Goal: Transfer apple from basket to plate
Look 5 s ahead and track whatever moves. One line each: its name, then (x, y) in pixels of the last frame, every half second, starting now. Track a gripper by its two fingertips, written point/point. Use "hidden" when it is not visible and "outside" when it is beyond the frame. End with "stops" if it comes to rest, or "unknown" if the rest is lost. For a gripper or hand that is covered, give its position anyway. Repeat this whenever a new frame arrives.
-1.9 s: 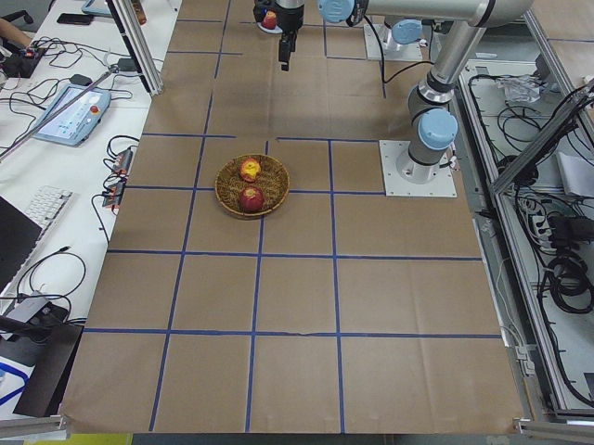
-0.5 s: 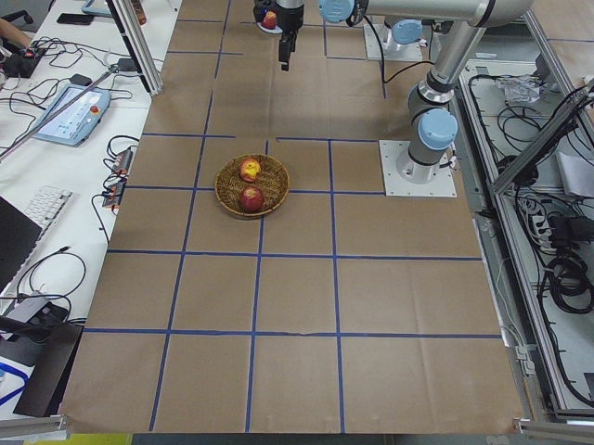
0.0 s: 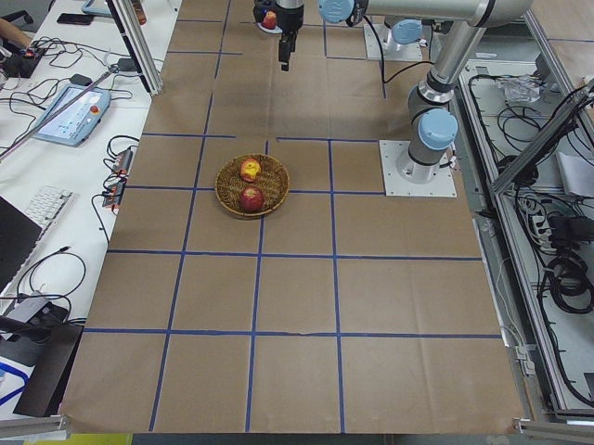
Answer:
robot's left gripper: (285, 71)/(291, 53) (285, 71)/(291, 53) (285, 71)/(291, 53) (285, 71)/(291, 54) (285, 73)/(291, 55) (281, 84)/(288, 65) (256, 128)/(265, 108) (237, 159)/(250, 140) (237, 170)/(250, 152) (244, 175)/(256, 157) (243, 179)/(255, 162)

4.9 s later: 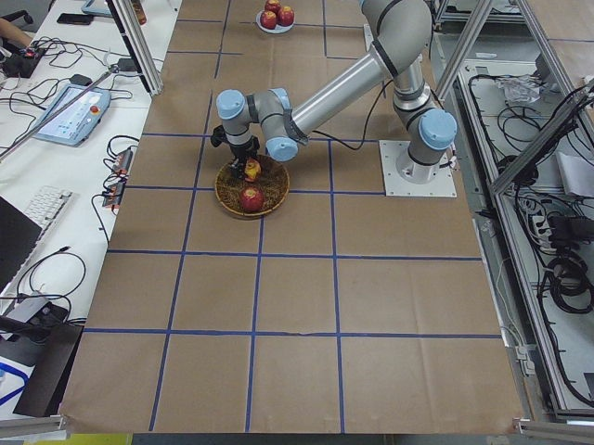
yellow-red apple: (250, 170) (248, 152) (247, 134) (249, 115) (259, 91) (264, 82) (267, 83) stops
robot's left gripper: (243, 178)/(255, 161) (246, 178)/(254, 165) (242, 164)/(248, 153) (246, 122)/(250, 112) (258, 95)/(260, 86) (263, 89)/(264, 81) (265, 92)/(266, 83) (266, 92)/(267, 84) (267, 93)/(268, 84) (265, 93)/(268, 80) (258, 81)/(261, 65)

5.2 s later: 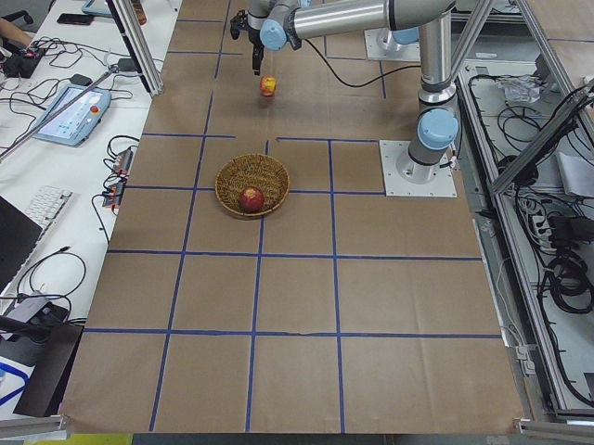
yellow-red apple: (268, 86) (268, 86) (268, 86) (268, 86) (268, 86) (267, 80) (265, 61) (262, 43) (262, 28) (265, 22) (269, 16)
robot's left gripper: (258, 75)/(261, 59) (271, 65)/(276, 47) (285, 62)/(289, 45) (286, 62)/(290, 46) stops
robot's right gripper: outside outside (272, 39)/(275, 26) (268, 74)/(271, 60) (267, 90)/(270, 77) (267, 97)/(269, 83) (265, 93)/(267, 84) (260, 73)/(262, 65) (261, 27)/(261, 19) (269, 0)/outside (278, 6)/outside

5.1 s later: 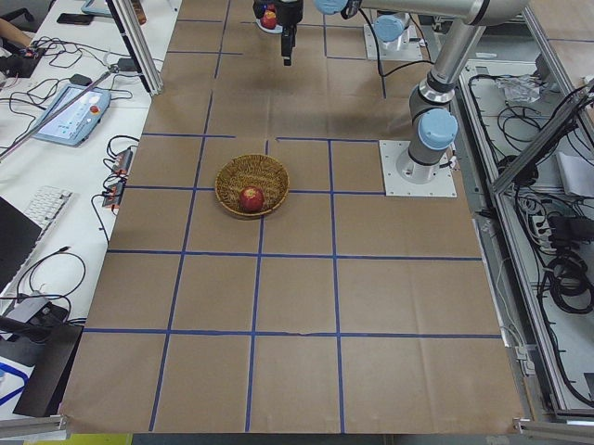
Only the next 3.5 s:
robot's right gripper: (278, 7)/(276, 0) (275, 8)/(273, 1) (275, 9)/outside outside outside outside outside outside

